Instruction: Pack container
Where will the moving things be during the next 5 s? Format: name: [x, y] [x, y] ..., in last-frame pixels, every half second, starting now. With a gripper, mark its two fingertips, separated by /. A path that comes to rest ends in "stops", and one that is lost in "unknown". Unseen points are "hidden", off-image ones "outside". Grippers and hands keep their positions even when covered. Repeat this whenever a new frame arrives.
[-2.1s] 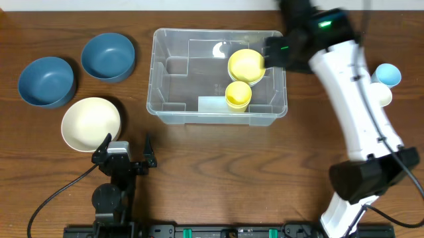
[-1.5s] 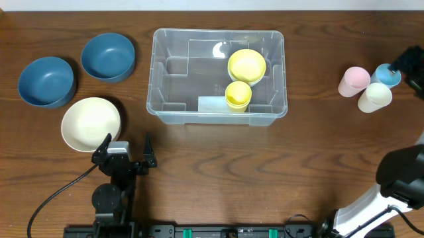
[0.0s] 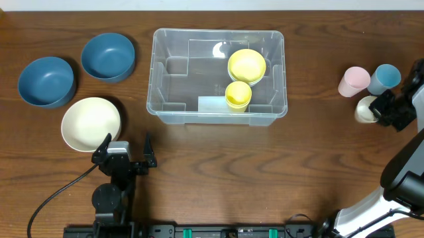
white cup: [367, 110] [332, 113] [298, 116] [258, 90] [236, 88] [230, 90] stops
pink cup: [354, 81] [354, 81] [354, 81] [354, 81] [354, 81] [354, 81] [354, 81] [354, 81] [348, 84] [334, 80] [287, 60]
robot's right gripper: [377, 121]/[377, 121] [316, 121]/[316, 121] [313, 126]/[313, 126] [269, 79]/[271, 79] [248, 85]/[248, 85] [235, 89]/[264, 85] [311, 53]/[345, 64] [362, 65]/[389, 84] [357, 90]/[362, 94] [346, 94]/[346, 94] [305, 49]/[305, 49]

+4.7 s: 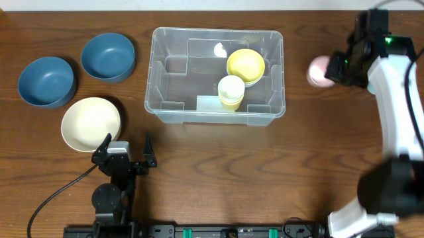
pink cup: [321, 71] [264, 52] [231, 85] stops
light blue cup: [384, 79] [384, 79] [384, 79] [384, 79] [384, 79] hidden [384, 79] [384, 79] [372, 72] [344, 56] [303, 43]
robot's right gripper: [333, 72]/[333, 72] [275, 55]/[275, 55] [246, 84]/[246, 84] [247, 80]/[247, 80] [232, 86]/[255, 85] [279, 48]/[311, 54] [415, 56]/outside [397, 73]/[417, 92] [390, 88]/[400, 96] [385, 94]/[385, 94] [315, 45]/[315, 45]

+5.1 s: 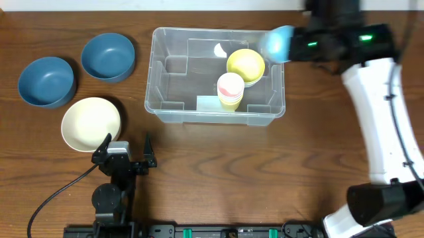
white cup: [231, 91] [230, 91] [230, 91] [229, 91] [230, 92] [230, 93] [245, 93] [250, 89] [243, 90] [239, 91] [238, 91]
pink cup: [231, 88] [230, 88] [230, 88] [229, 88] [230, 89] [231, 90] [247, 90] [250, 87] [244, 87] [240, 89] [239, 89]
light blue cup: [278, 44] [259, 60] [240, 75] [229, 85] [231, 87] [233, 88] [248, 88] [252, 84] [245, 84] [241, 87] [239, 86]
yellow cup: [230, 96] [230, 96] [229, 96] [229, 96] [229, 97] [228, 97] [243, 97] [248, 94] [242, 94] [238, 96] [238, 97]
robot's right gripper: [291, 46]/[291, 46] [245, 69]/[245, 69] [243, 81]/[243, 81] [232, 86]/[252, 83] [234, 92]/[248, 90] [239, 91]/[241, 91] [257, 92]/[259, 92] [261, 85]/[262, 85] [257, 84]/[259, 84] [250, 89]/[252, 88] [244, 90]/[258, 87]

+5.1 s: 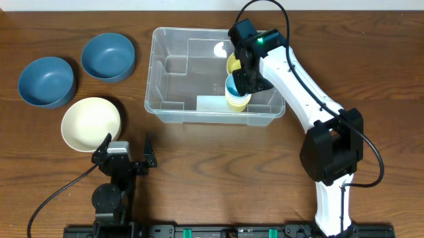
cream bowl: [91, 124] [91, 124] [91, 124] [91, 124] [91, 124] [91, 124] [91, 124] [91, 124] [91, 124] [91, 125] [90, 106]
robot's left gripper: [111, 134]/[147, 134] [111, 134]/[147, 134] [111, 134]/[147, 134] [111, 134]/[147, 134] [110, 134]/[146, 132] [80, 117]/[121, 108] [92, 110]/[129, 111] [97, 115]/[128, 111] [111, 116]/[127, 114] [119, 116]/[120, 116] [113, 116]/[114, 116]
robot's right gripper: [243, 91]/[259, 87] [243, 79]/[266, 74] [264, 52]/[303, 49] [352, 36]/[393, 47] [379, 40]/[421, 53] stops

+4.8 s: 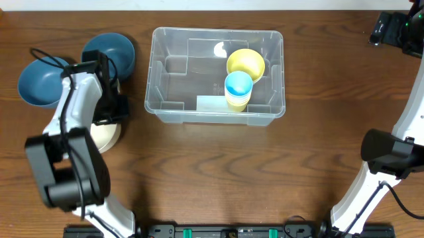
cream bowl: [91, 127] [87, 74] [159, 42] [184, 61] [187, 73] [189, 79] stops
dark blue bowl: [108, 58] [108, 58] [108, 58] [108, 58] [108, 58] [108, 58] [108, 58] [108, 58] [108, 58] [102, 55] [94, 52]
robot's left gripper: [118, 122]/[119, 122] [121, 84]/[121, 84] [204, 52]/[205, 52] [209, 78]/[210, 78] [210, 92]/[211, 93] [205, 88]/[215, 94] [170, 37]/[191, 44] [89, 29]/[120, 30] [109, 58]/[135, 61] [124, 73]/[133, 75] [128, 70]/[129, 70]

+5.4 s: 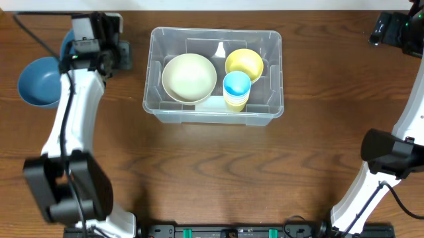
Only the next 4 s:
dark blue bowl: [87, 50] [127, 36] [172, 54] [183, 71] [189, 76] stops
robot's left gripper: [120, 50]/[121, 50] [168, 48]/[169, 48] [202, 72]/[203, 72] [204, 79]/[204, 79] [199, 75]/[210, 82] [161, 36]/[180, 44] [52, 36]/[83, 35] [64, 61]/[91, 58] [64, 75]/[88, 71]

